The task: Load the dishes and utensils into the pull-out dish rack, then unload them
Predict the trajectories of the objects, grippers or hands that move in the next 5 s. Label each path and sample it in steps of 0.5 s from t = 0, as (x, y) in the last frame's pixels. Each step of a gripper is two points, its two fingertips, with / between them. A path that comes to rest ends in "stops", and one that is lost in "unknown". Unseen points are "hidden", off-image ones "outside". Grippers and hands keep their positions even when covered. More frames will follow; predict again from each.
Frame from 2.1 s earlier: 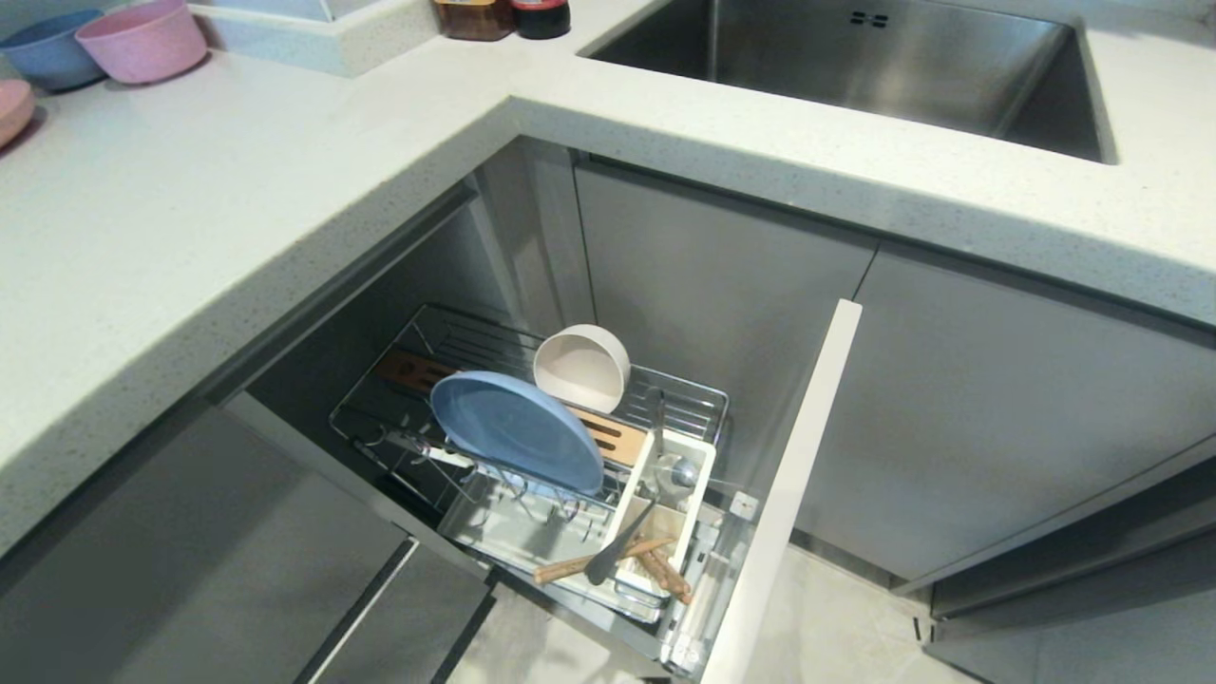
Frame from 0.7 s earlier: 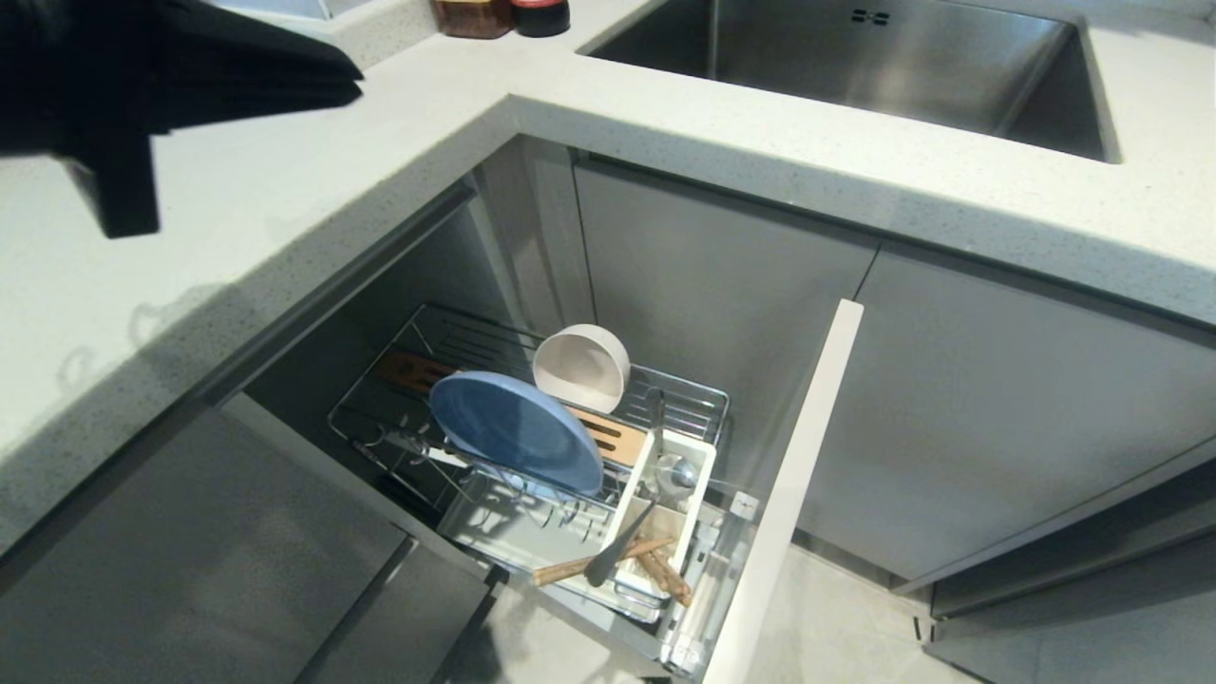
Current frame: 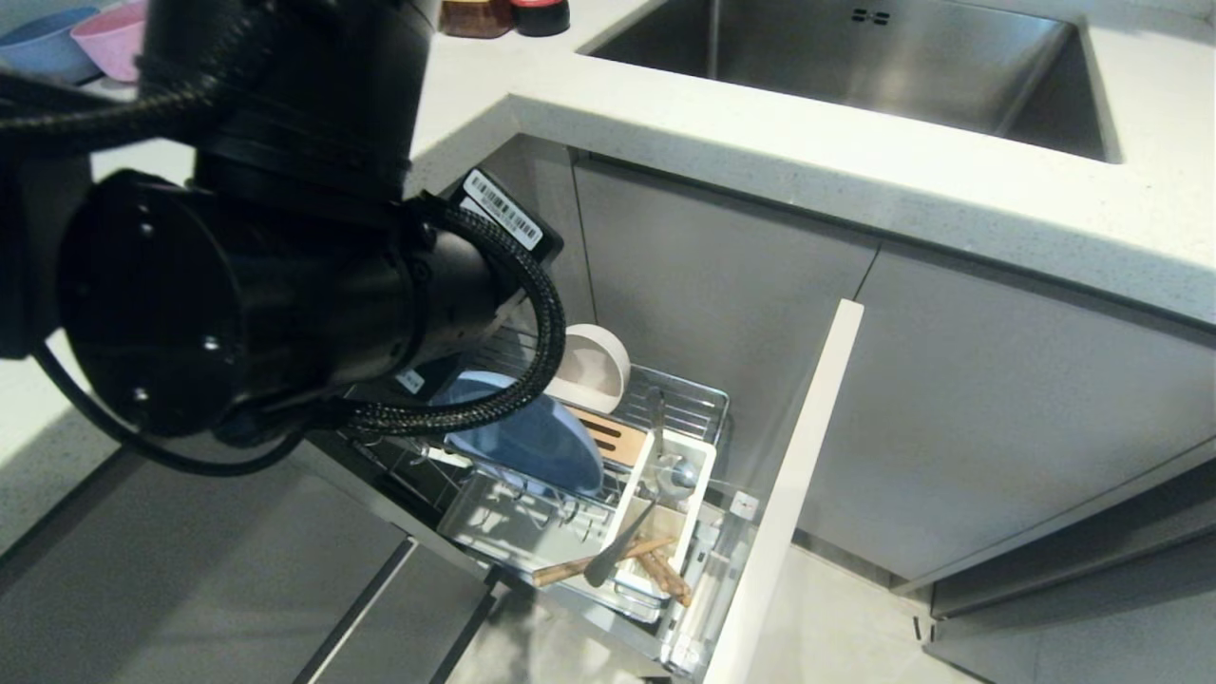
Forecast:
blue plate: (517, 433) (517, 433) (517, 433) (517, 433) (517, 433) (509, 431) (502, 429) (515, 398) (557, 354) (577, 231) (495, 164)
robot's left gripper: (529, 291)/(530, 289) (476, 387)/(528, 339) (489, 434)/(557, 354) (486, 459)/(555, 377) (501, 460)/(568, 378) (531, 430)/(549, 408) (526, 408)/(535, 398) (530, 363)/(539, 351) (574, 313)/(585, 298) (594, 167)/(613, 151) (509, 109)/(531, 102)

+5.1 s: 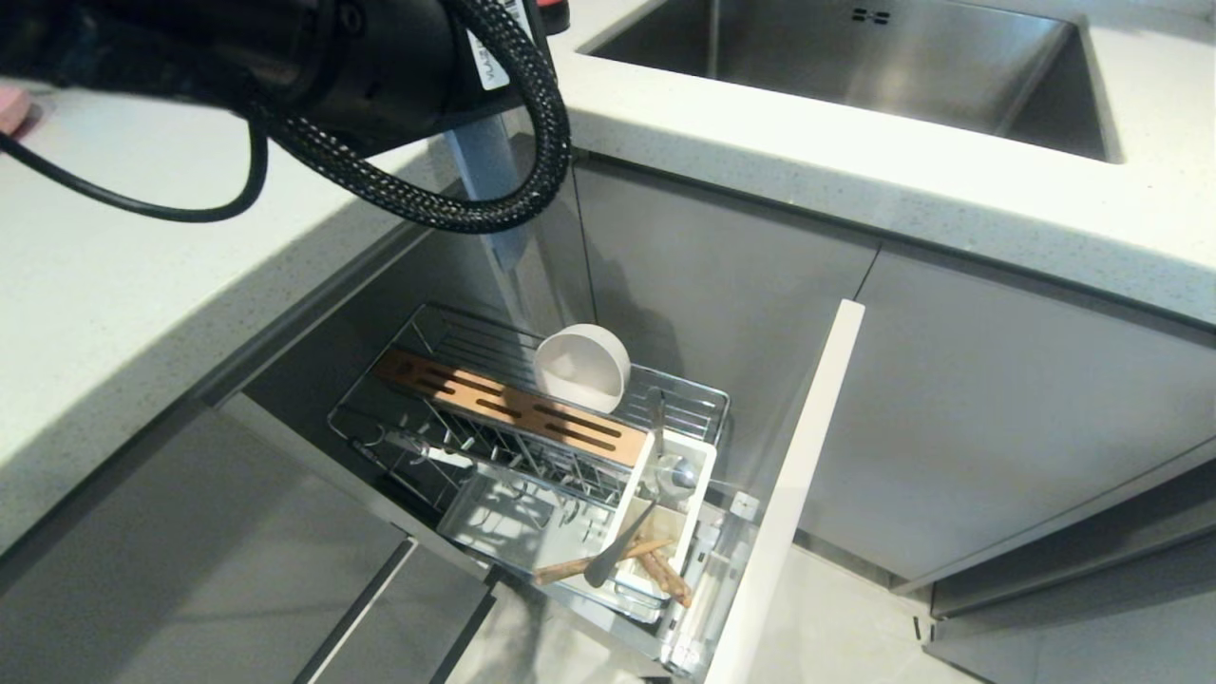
blue plate: (483, 156) (405, 75) (319, 4) (122, 20) (4, 30) hidden hidden hidden hidden hidden hidden
robot's left gripper: (497, 99)/(519, 93) outside outside outside outside outside outside outside outside outside outside

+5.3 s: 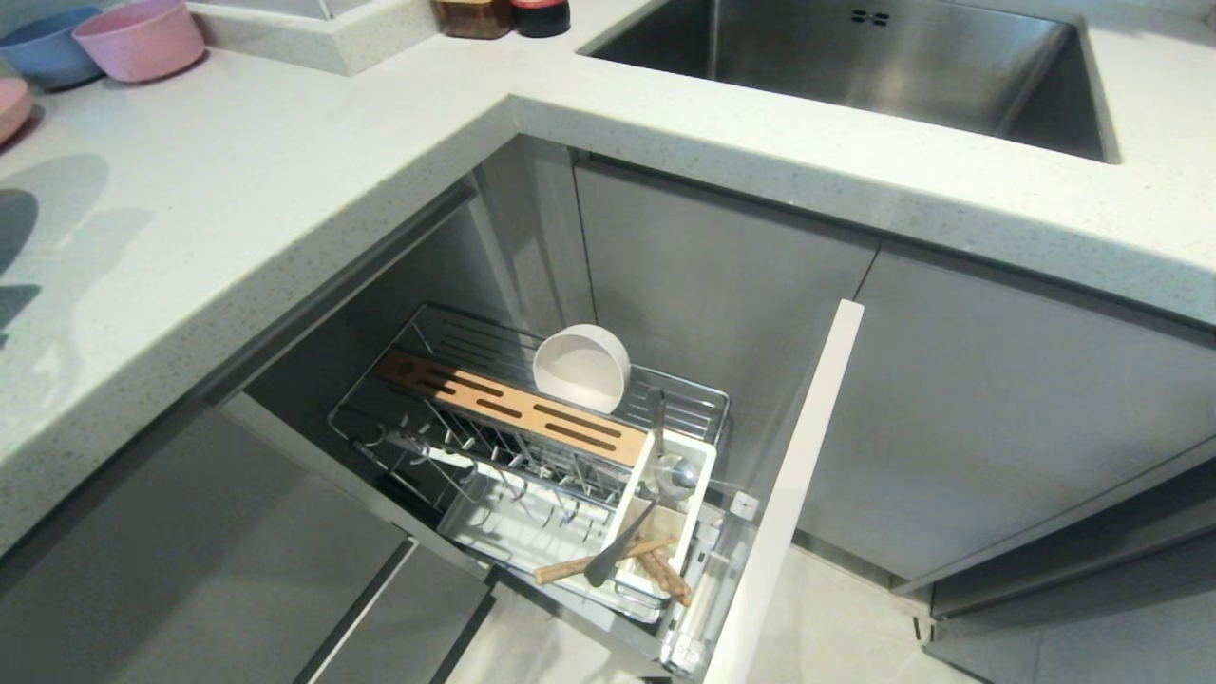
blue plate: hidden (4, 133) (24, 173) (38, 205) stops
robot's left gripper: outside outside/(1, 281) outside/(49, 305) outside/(101, 293) (2, 210)/(115, 211) outside (98, 92)/(99, 89) (393, 197)/(395, 196) (506, 302)/(508, 301) (549, 350)/(551, 349) (586, 363)/(587, 363)

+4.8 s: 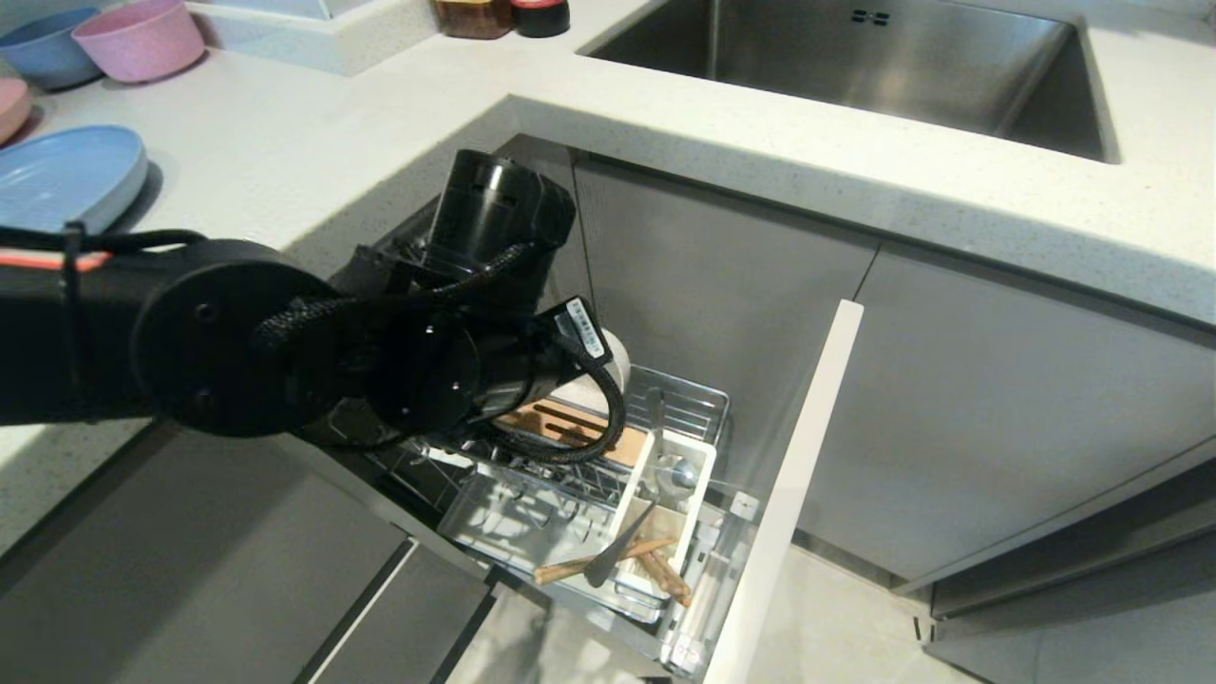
white bowl: (581, 369) (581, 369) (581, 369) (581, 369) (581, 369) (579, 366) (573, 362) (568, 357) (564, 351) (560, 343) (546, 301)
robot's left gripper: (570, 364)/(572, 364) (586, 368)/(592, 366) (568, 373)/(624, 349) (566, 369)/(636, 340) (571, 371)/(645, 339) (570, 366)/(646, 335) (582, 362)/(641, 338) (609, 347)/(610, 347) (606, 336)/(607, 335) (599, 306)/(601, 305) (626, 293)/(628, 292)

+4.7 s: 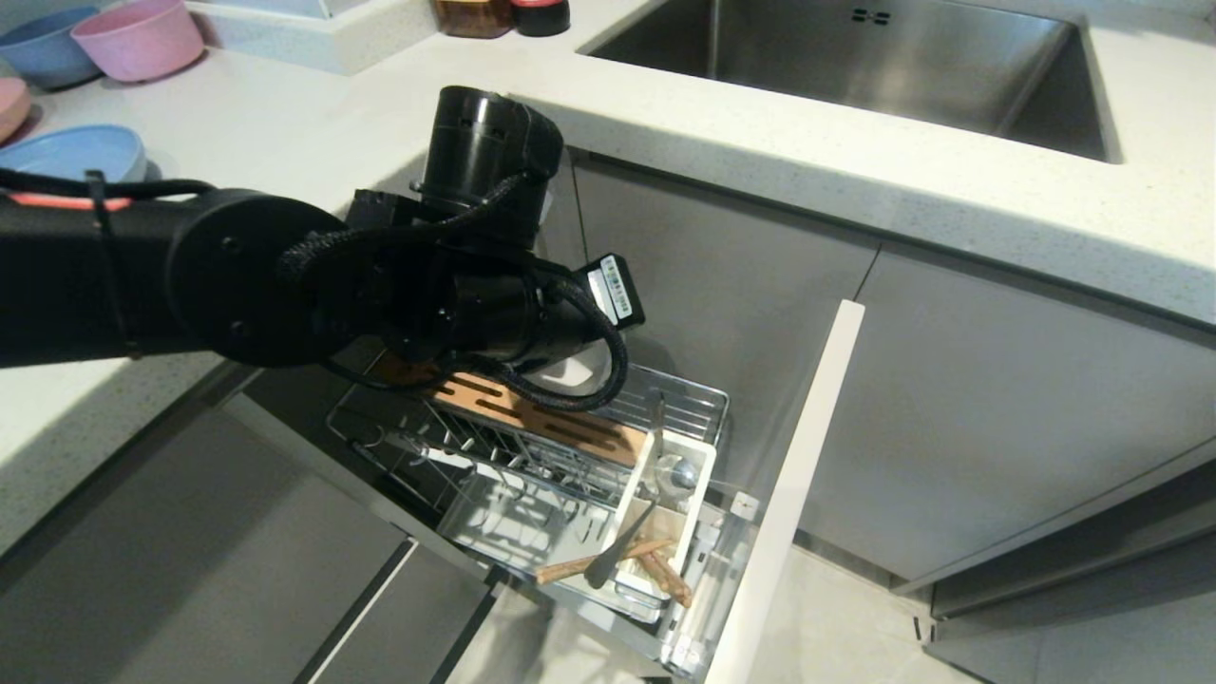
white bowl: (559, 340) (519, 251) (391, 112) (236, 32) hidden hidden hidden hidden hidden (6, 198) (6, 198)
robot's left gripper: (625, 330)/(627, 329) (586, 252)/(589, 252) (475, 75)/(478, 75) outside outside outside outside outside outside outside outside

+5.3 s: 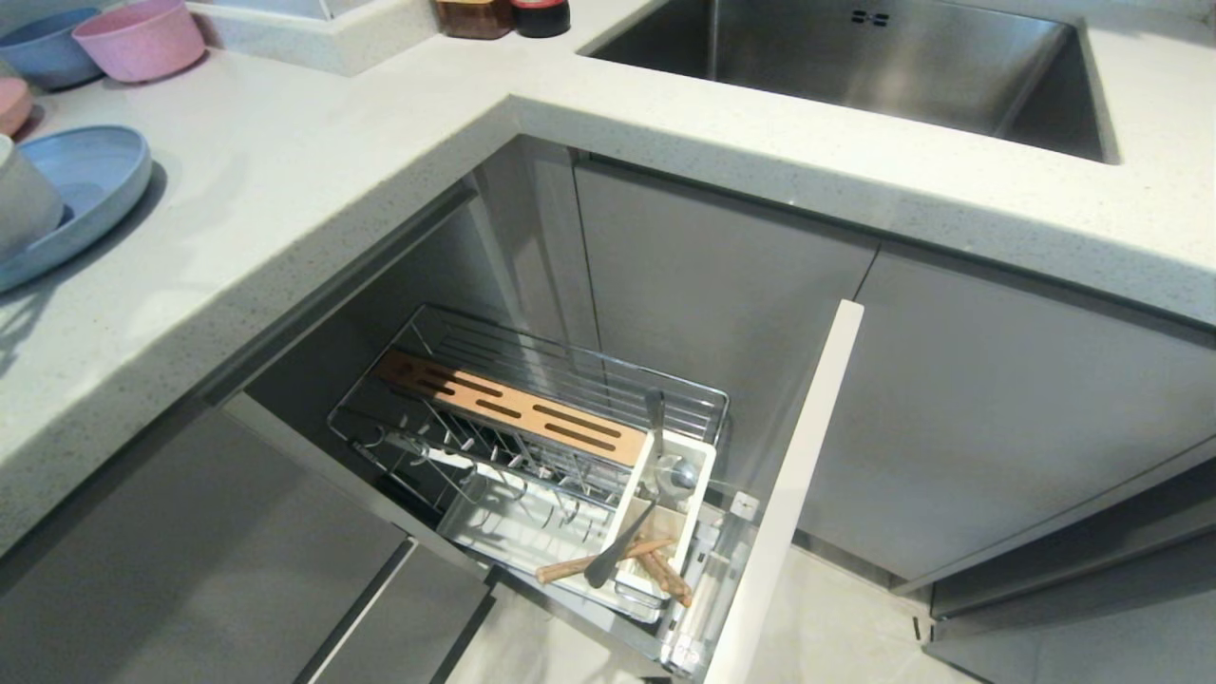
robot's left gripper: outside outside (269, 129)/(271, 128) (442, 377)/(443, 376) (522, 495)/(524, 495) (552, 553)/(553, 554) (528, 564)/(590, 576) (510, 588)/(600, 611) (500, 617)/(597, 650) (514, 627)/(614, 658) (520, 631)/(619, 659)

